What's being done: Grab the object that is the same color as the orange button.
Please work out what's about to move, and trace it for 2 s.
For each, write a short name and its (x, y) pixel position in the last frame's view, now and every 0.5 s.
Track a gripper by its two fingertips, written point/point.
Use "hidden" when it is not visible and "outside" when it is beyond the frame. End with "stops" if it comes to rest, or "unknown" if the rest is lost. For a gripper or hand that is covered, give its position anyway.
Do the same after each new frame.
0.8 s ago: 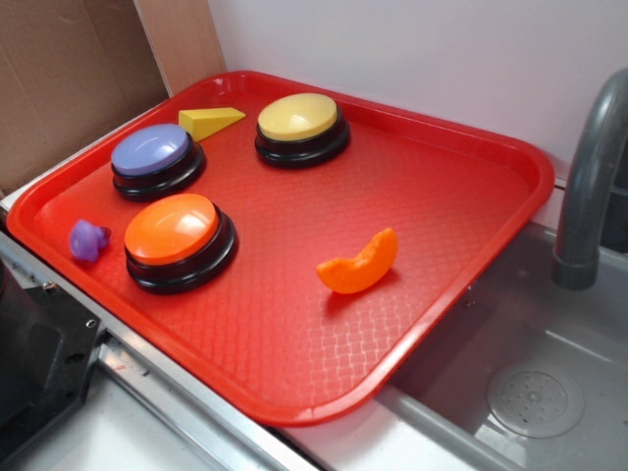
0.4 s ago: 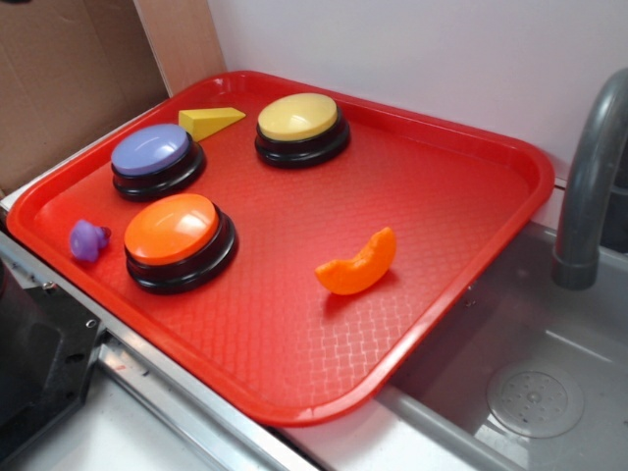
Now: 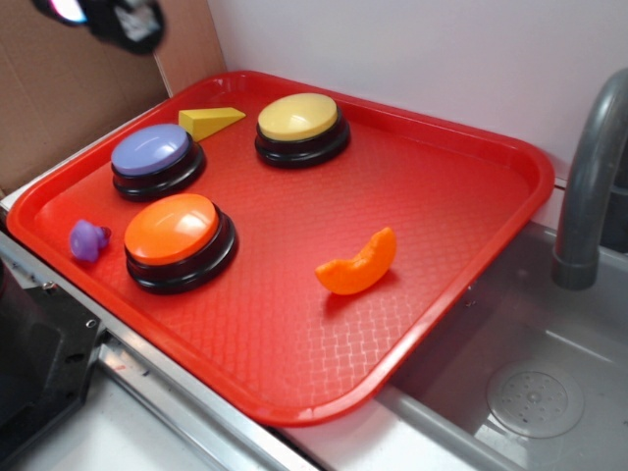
orange toy fruit slice: (359, 267) (359, 267) (359, 267) (353, 265) (334, 237)
robot's right gripper: (93, 20)/(147, 37) (255, 137)/(316, 162) (321, 234)/(380, 263) (339, 261)/(387, 286) (336, 253)/(365, 270)

